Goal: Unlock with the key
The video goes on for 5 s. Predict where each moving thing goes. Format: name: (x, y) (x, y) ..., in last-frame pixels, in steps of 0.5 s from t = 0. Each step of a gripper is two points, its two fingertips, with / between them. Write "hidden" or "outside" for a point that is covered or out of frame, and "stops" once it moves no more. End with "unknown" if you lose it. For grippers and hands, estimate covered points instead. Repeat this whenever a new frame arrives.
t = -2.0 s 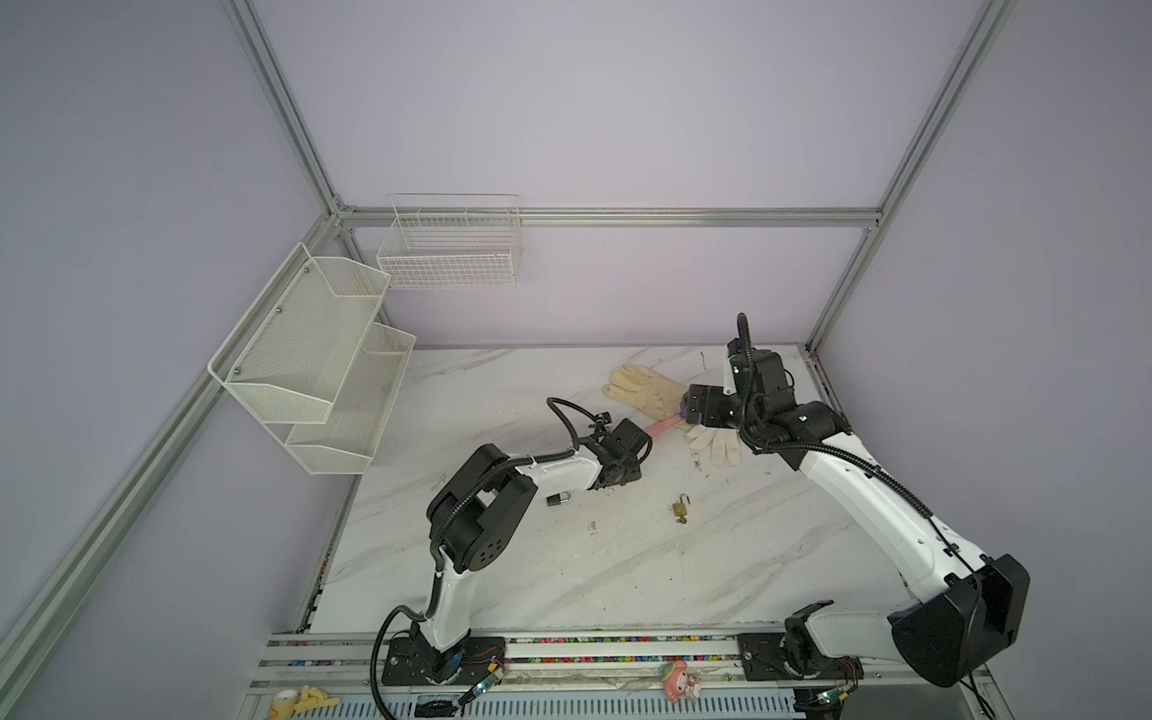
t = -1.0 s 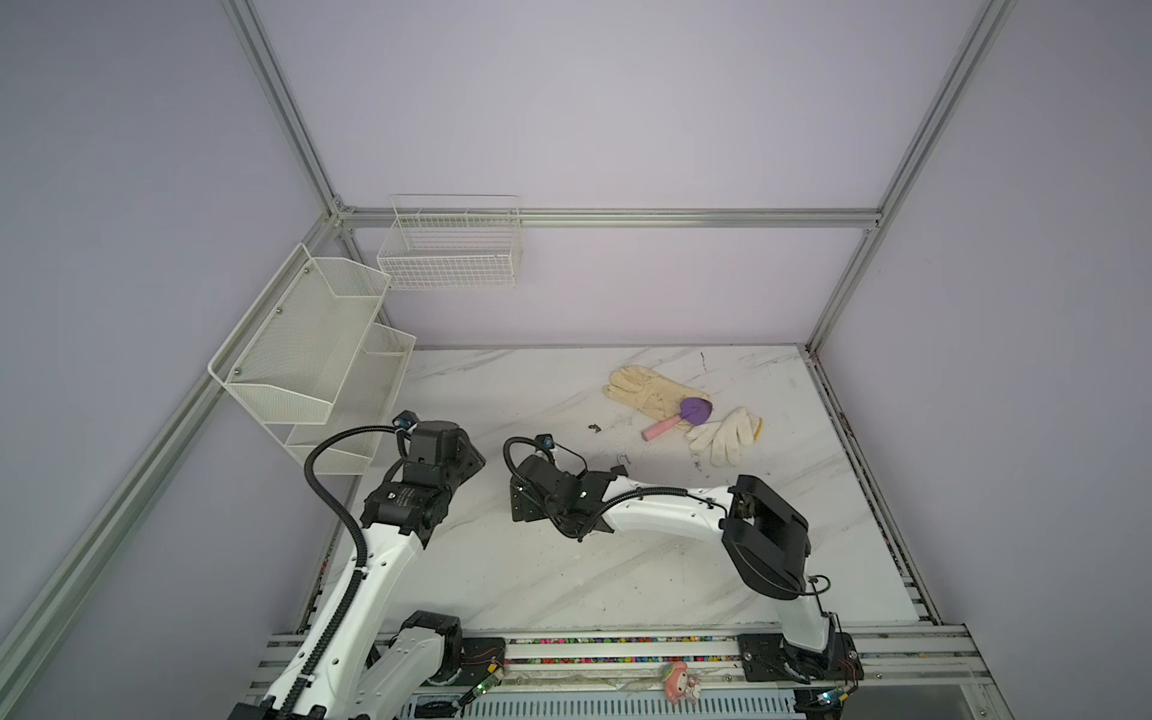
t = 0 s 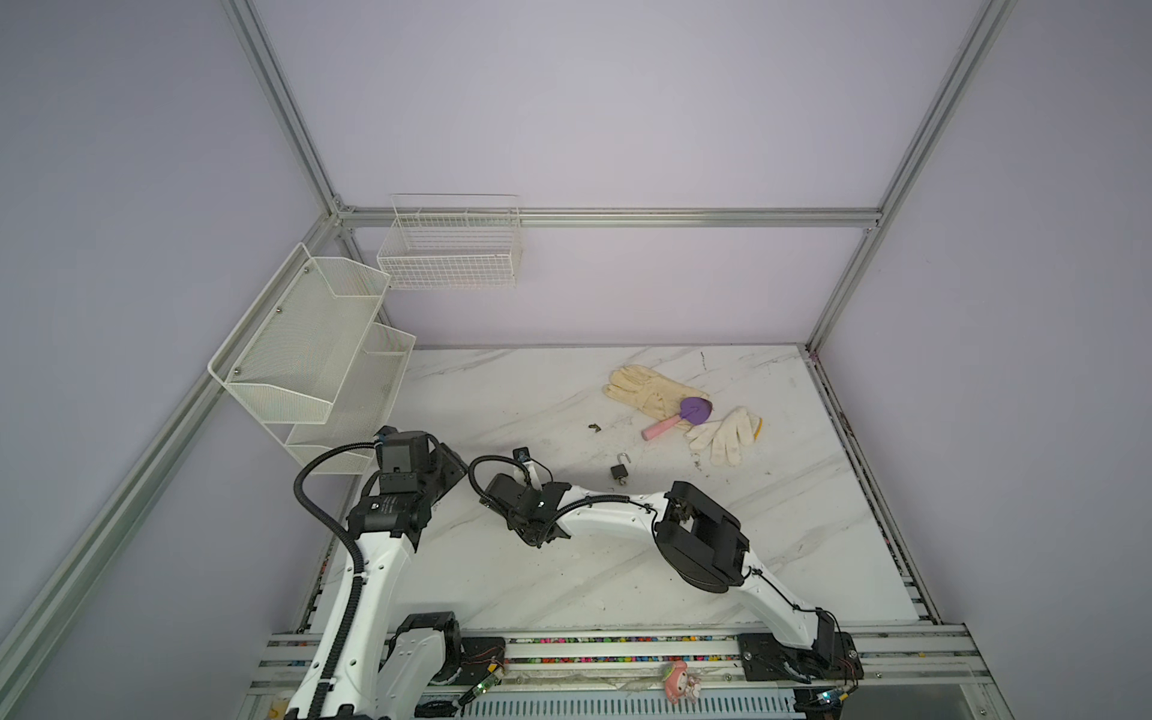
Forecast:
small silver key: hidden hidden hidden hidden hidden hidden (538, 481) (548, 464) (559, 451) stops
robot's left gripper: (433, 478)/(456, 455) (445, 477)/(467, 454) (444, 474)/(466, 451) (445, 473)/(467, 450) (446, 472)/(467, 449) (451, 476)/(472, 452) (467, 479)/(483, 455) (518, 448)/(529, 437) (552, 437)/(559, 435) (560, 435)/(563, 434) (562, 433)/(563, 433)
robot's right gripper: (514, 502)/(538, 496) (528, 511)/(549, 503) (528, 505)/(545, 497) (527, 503)/(542, 495) (528, 496)/(538, 490) (530, 492)/(532, 491) (542, 491)/(543, 491) (553, 459)/(554, 458) (565, 457)/(566, 457) (570, 453)/(571, 453) (572, 454)/(575, 452)

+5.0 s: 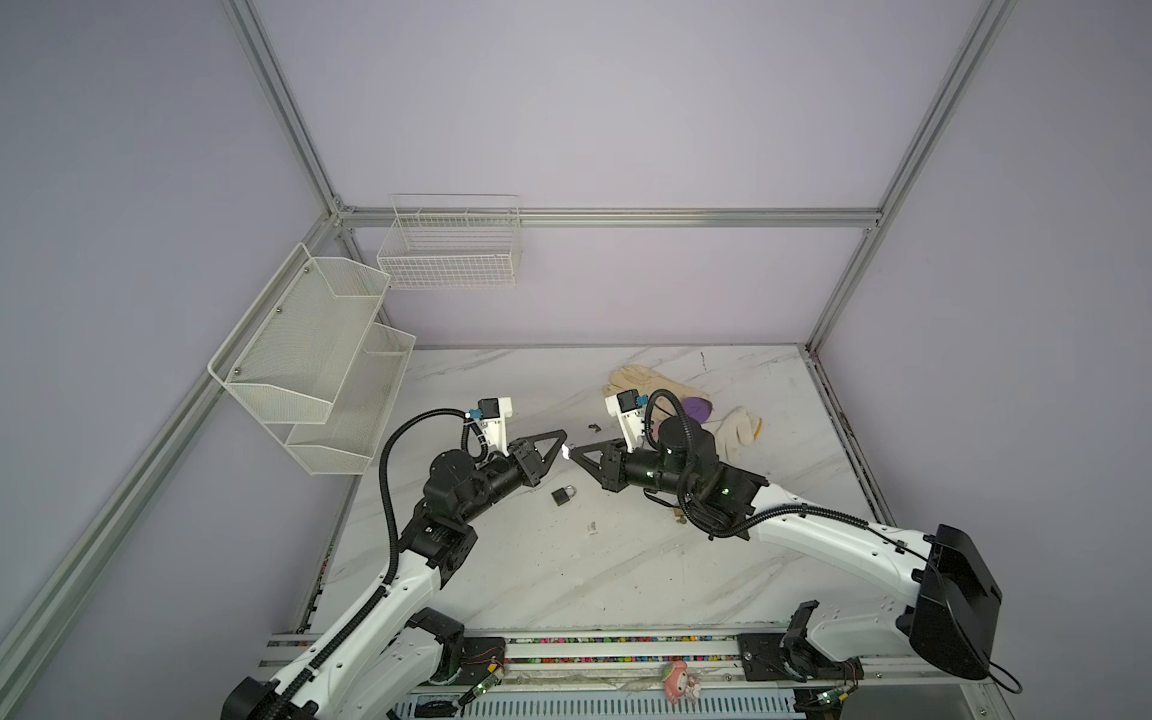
small silver key: (567, 450) (577, 449) (583, 446) (583, 443) (586, 439) (590, 436) (592, 435) (601, 442) (616, 456) (631, 470) (639, 475)
robot's left gripper: (562, 433)/(563, 433) (572, 429)/(573, 429) (583, 428)/(584, 428) (585, 425)/(586, 425) (585, 423)/(586, 423) (586, 421)/(586, 422) (586, 422)/(586, 422) (586, 423)/(586, 423) (579, 417)/(593, 421) (552, 444)/(582, 444) (555, 478)/(586, 482)
robot's right gripper: (572, 454)/(575, 452) (589, 444)/(601, 435) (583, 454)/(589, 450) (581, 449)/(584, 446) (586, 445)/(588, 443) (587, 443)/(589, 441) (594, 440)/(596, 440) (591, 441)/(592, 440) (594, 438)/(595, 438) (635, 466)/(636, 466) (648, 483)/(649, 483)

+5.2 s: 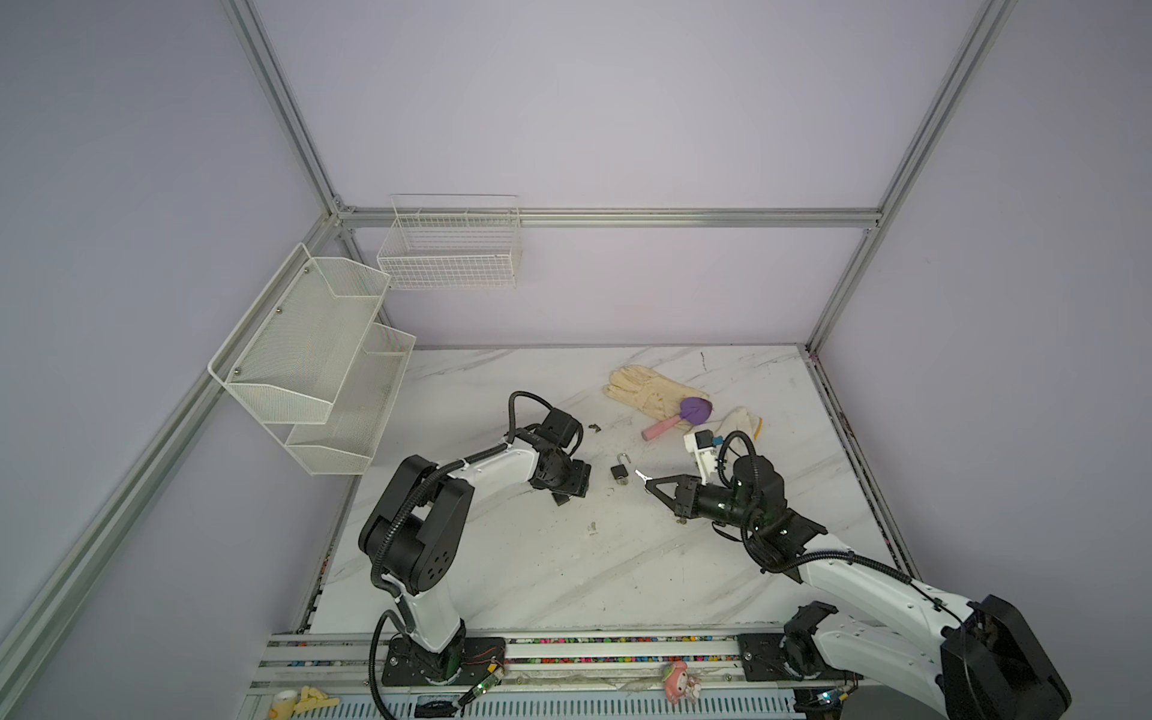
small silver key: (641, 475) (640, 478) (638, 482) (637, 484) (638, 481) (625, 488) (596, 495) (577, 499) stops
robot's left gripper: (558, 482)/(587, 487) (559, 492)/(587, 497) (552, 501)/(578, 503) (561, 498)/(581, 498) (565, 500)/(577, 499) (565, 491)/(576, 484) (556, 488)/(566, 478) stops
robot's right gripper: (648, 485)/(649, 485) (647, 490)/(648, 490) (645, 491)/(646, 491) (645, 493)/(645, 493) (646, 496)/(646, 496) (635, 493)/(636, 493) (597, 509)/(599, 509) (581, 509)/(582, 509) (576, 507)/(577, 507) stops

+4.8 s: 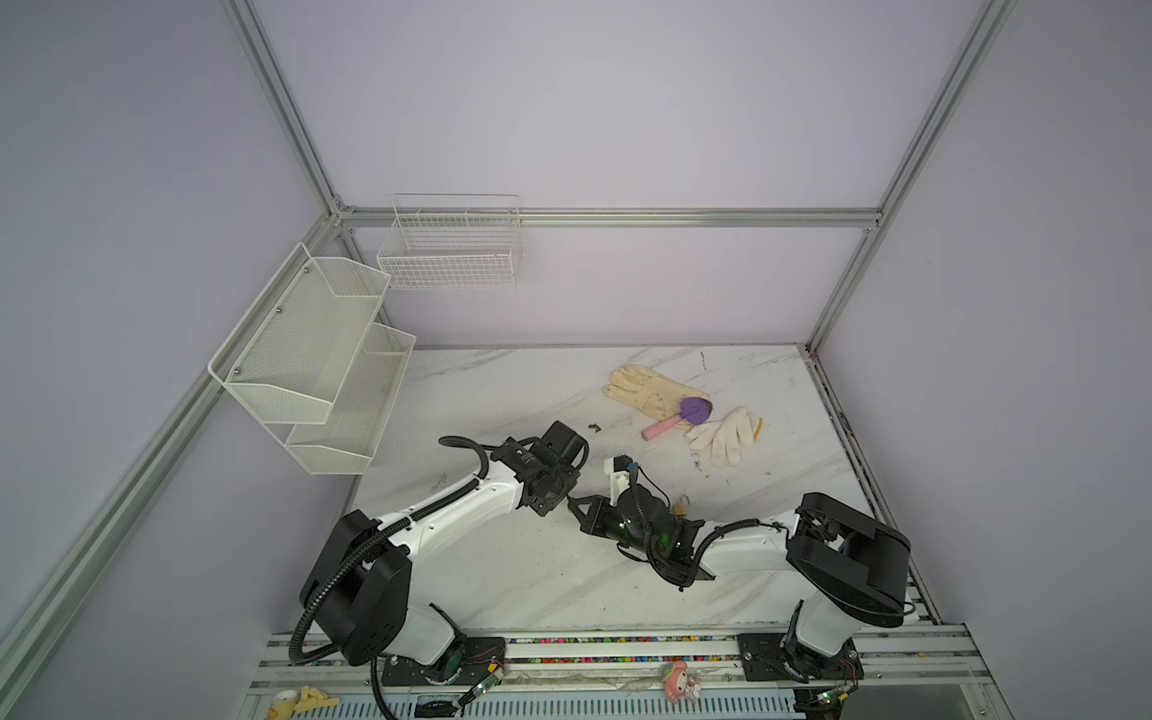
small silver key: (569, 497) (570, 494) (571, 492) (571, 490) (571, 486) (571, 485) (570, 484) (572, 481) stops
robot's right gripper: (570, 504)/(571, 504) (572, 505)/(573, 506) (572, 500)/(573, 501) (572, 500)/(573, 500) (574, 495)/(575, 496) (573, 496)/(574, 496) (571, 491)/(573, 492) (575, 487)/(576, 487) stops

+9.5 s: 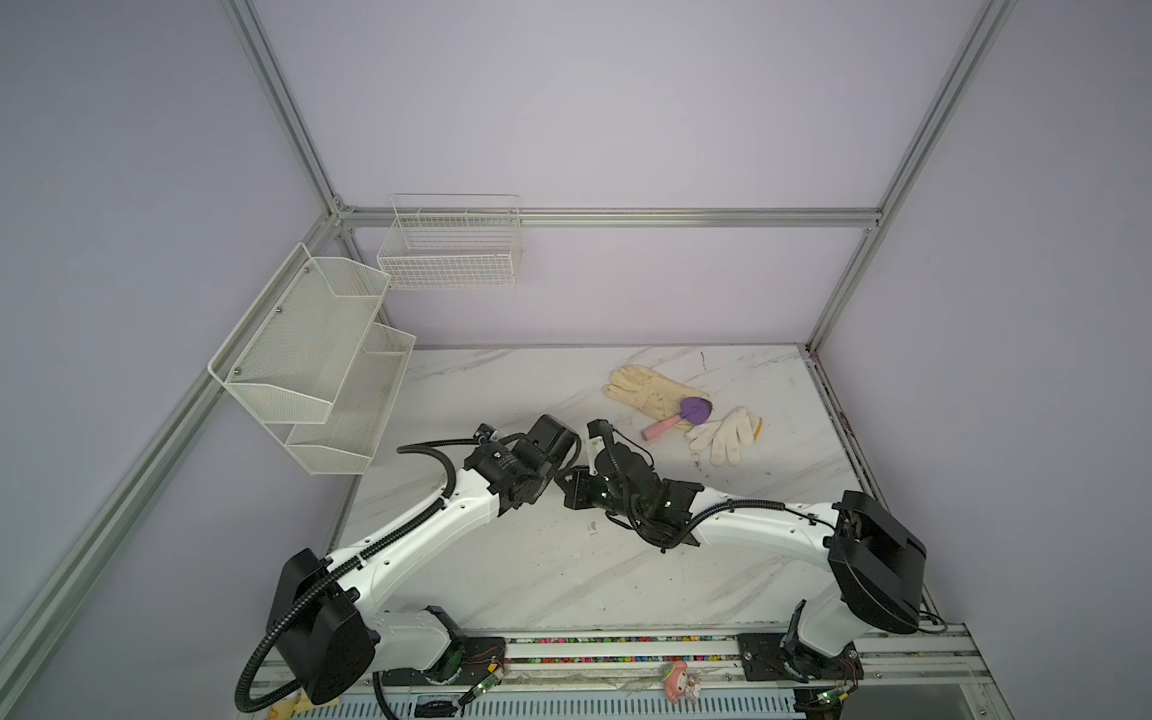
robot's left gripper: (538, 470)/(546, 458) (542, 461)/(549, 449) (541, 459)/(547, 447) (537, 461)/(544, 449) (535, 467)/(543, 456) (535, 467)/(544, 456) (538, 477)/(547, 466) (538, 484)/(547, 473) (539, 482)/(548, 471) (545, 479)/(555, 469) (562, 472)/(571, 461)

